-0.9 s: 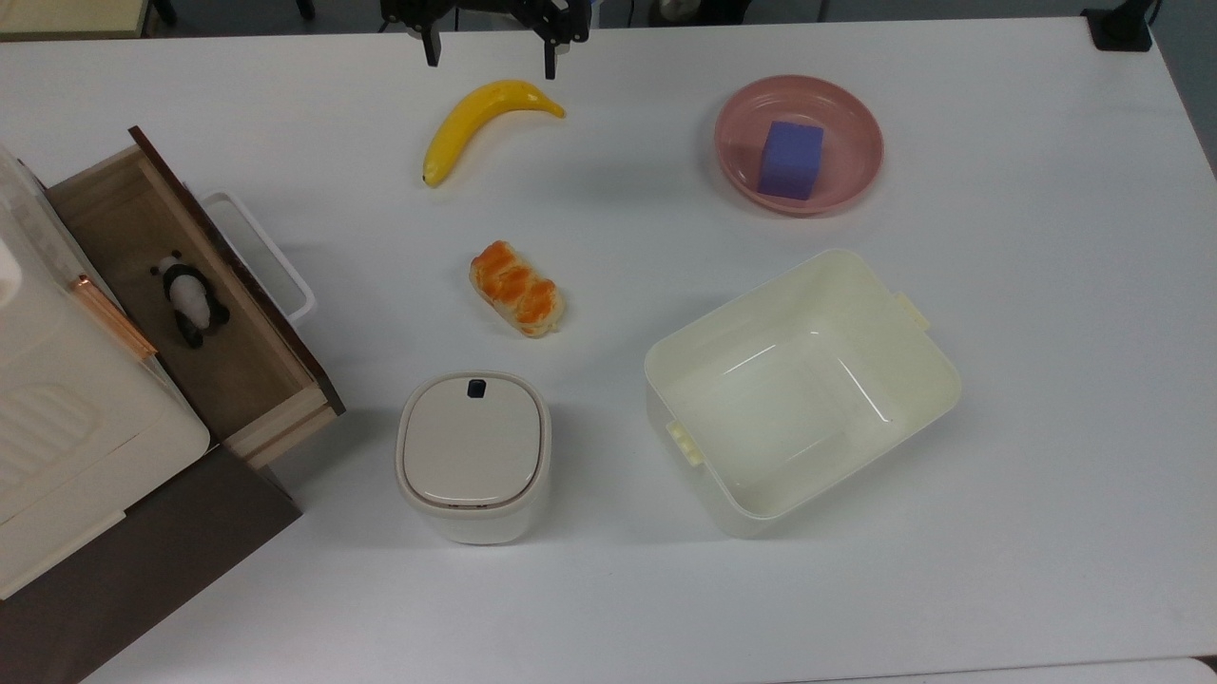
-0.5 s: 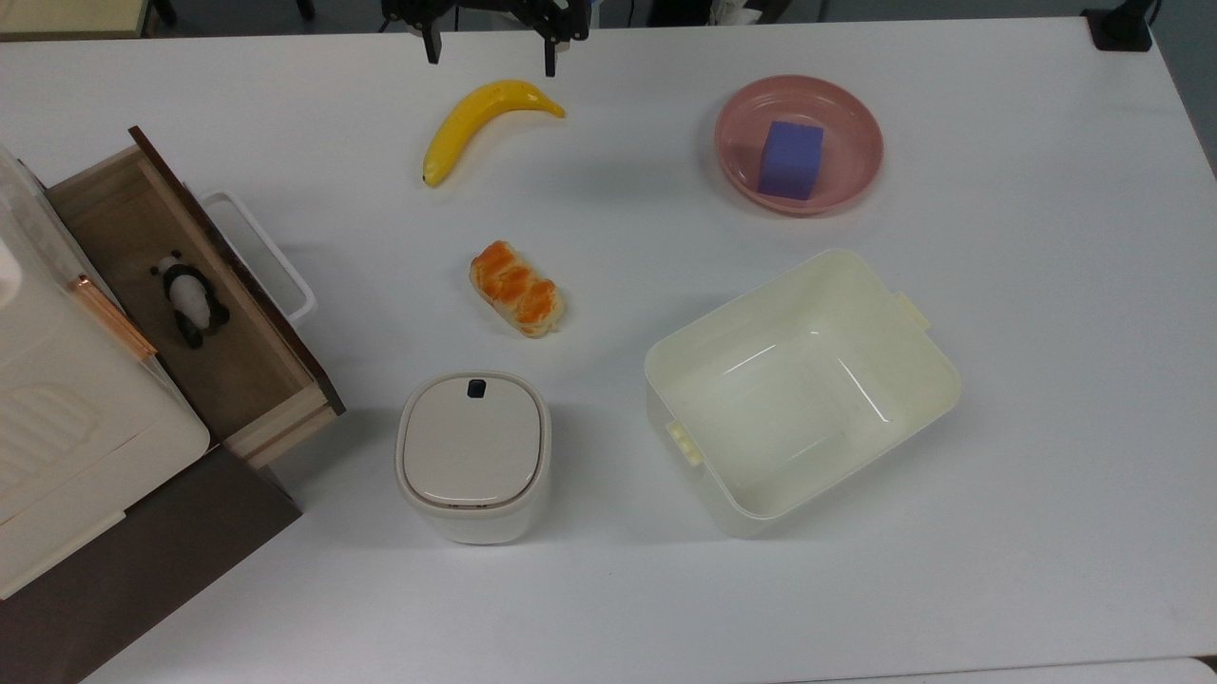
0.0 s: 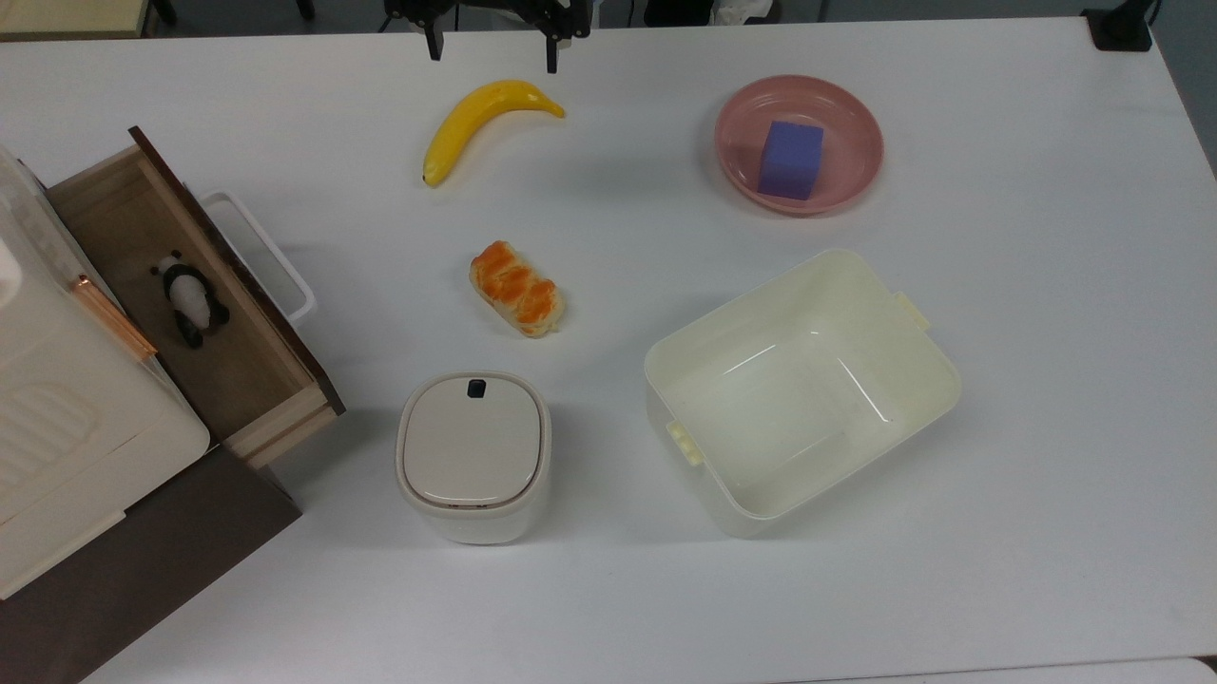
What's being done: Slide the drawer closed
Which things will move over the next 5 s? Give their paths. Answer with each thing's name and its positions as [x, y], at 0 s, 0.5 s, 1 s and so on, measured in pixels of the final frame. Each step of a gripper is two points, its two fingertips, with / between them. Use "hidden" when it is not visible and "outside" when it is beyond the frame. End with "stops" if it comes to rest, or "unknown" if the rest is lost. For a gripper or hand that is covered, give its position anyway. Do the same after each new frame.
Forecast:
wooden drawer with white handle: [188, 298] [188, 298] [188, 298] [188, 298] [188, 298] [188, 298] [188, 298] [185, 300] [149, 320] [112, 342] [100, 349]
gripper: [442, 53]/[549, 64] [445, 53]/[551, 64] [454, 69]/[548, 76] [503, 82]/[507, 82] [484, 94]/[485, 94] [413, 152]/[414, 152] [345, 224]/[346, 225] [297, 250]/[297, 251] [270, 276]/[270, 277] [209, 292]/[209, 293] [203, 305]/[203, 306]

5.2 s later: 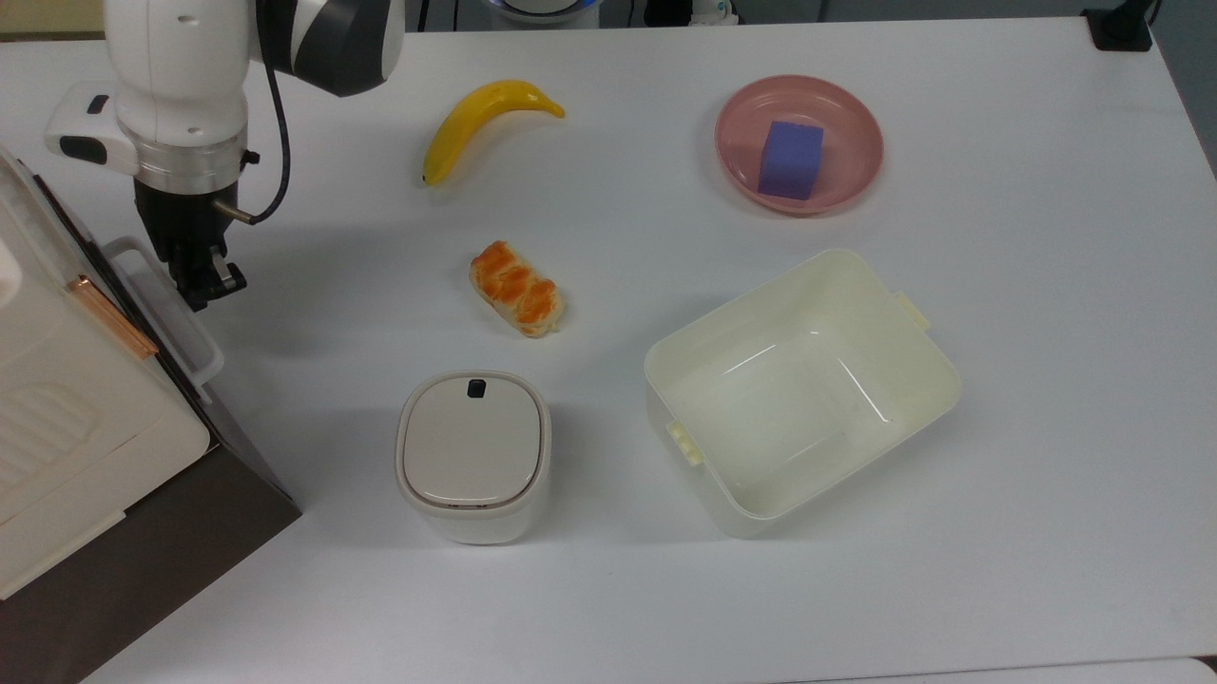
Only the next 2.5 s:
gripper: [196, 308]/[197, 309] [191, 311]/[191, 312] [278, 285]/[279, 286] [396, 163]/[403, 164] [432, 83]/[485, 90] [408, 56]/[515, 70]

